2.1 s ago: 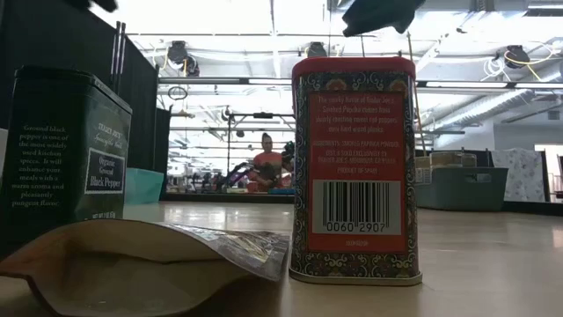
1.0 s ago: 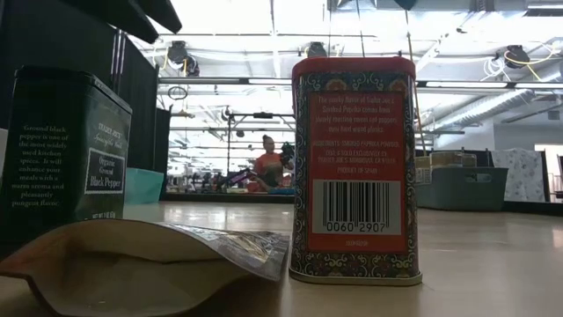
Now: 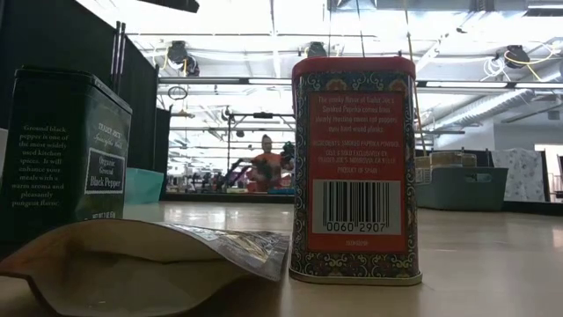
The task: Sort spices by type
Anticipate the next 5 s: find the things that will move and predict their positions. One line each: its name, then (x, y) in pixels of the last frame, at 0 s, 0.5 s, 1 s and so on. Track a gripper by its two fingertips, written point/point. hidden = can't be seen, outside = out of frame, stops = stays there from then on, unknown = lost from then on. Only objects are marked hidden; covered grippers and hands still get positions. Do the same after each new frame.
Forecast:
red smoked paprika tin: (355, 171) (355, 171) (355, 171) (355, 171) (355, 171) (355, 171) (355, 171) (366, 171) stops
robot's left gripper: outside outside outside outside (253, 25)/(253, 25) (222, 63)/(222, 63) (283, 77)/(283, 77) (336, 82)/(336, 82) (279, 44)/(279, 44) (307, 99)/(307, 99) (341, 89)/(341, 89)
robot's right gripper: outside outside/(409, 13) (462, 75)/(461, 75) (447, 114)/(447, 114) (454, 68)/(454, 68) outside outside outside outside outside outside/(483, 25)

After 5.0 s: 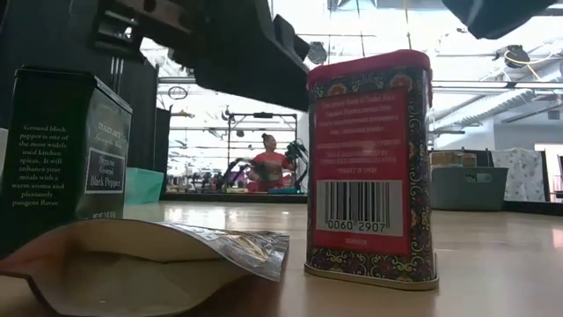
red smoked paprika tin: (370, 171) (446, 170) (446, 170) (446, 170) (446, 170) (446, 170) (449, 168) (461, 118) (475, 48) hidden hidden
robot's left gripper: (341, 89)/(341, 89) (412, 76)/(412, 76) outside outside outside outside outside outside outside outside outside
robot's right gripper: outside/(483, 25) outside/(478, 32) outside/(407, 24) outside/(373, 48) (525, 16)/(385, 96) (511, 139)/(380, 159) (477, 135)/(402, 152) (480, 110)/(404, 135) outside outside outside

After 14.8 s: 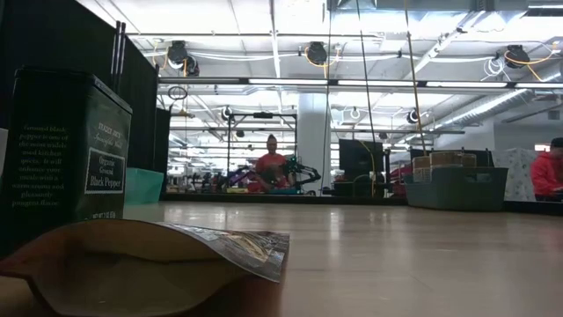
robot's right gripper: outside outside outside outside outside (307, 33)/(307, 33) (297, 43)/(297, 43) (296, 44)/(296, 44) (292, 59)/(292, 59) (279, 143)/(282, 149) (224, 231)/(255, 234)

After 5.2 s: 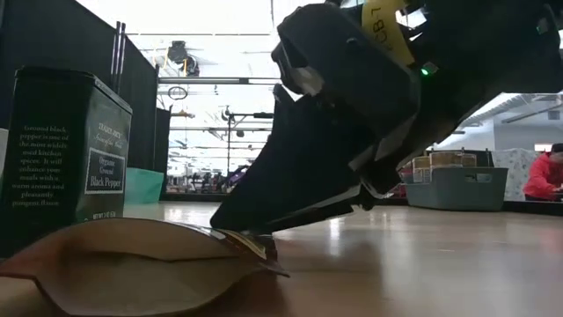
shiny brown spice pouch: (146, 263) (125, 244) (253, 182) (298, 100) (324, 88) (320, 79) (335, 172) (337, 211) (337, 219) (328, 171) (317, 111)
robot's left gripper: outside outside outside outside (265, 25)/(268, 29) (257, 28)/(264, 17) (285, 21)/(290, 2) (280, 18)/outside (278, 25)/(281, 6) (278, 25)/(281, 6) (276, 29)/(280, 6)
robot's right gripper: (227, 251)/(256, 251) (251, 267)/(255, 266) (290, 142)/(290, 142) (316, 47)/(316, 47) (338, 65)/(338, 65) (337, 24)/(337, 24) (338, 12)/(338, 12) (347, 76)/(347, 76) (352, 171)/(359, 182) (341, 223)/(348, 227) (332, 149)/(332, 149)

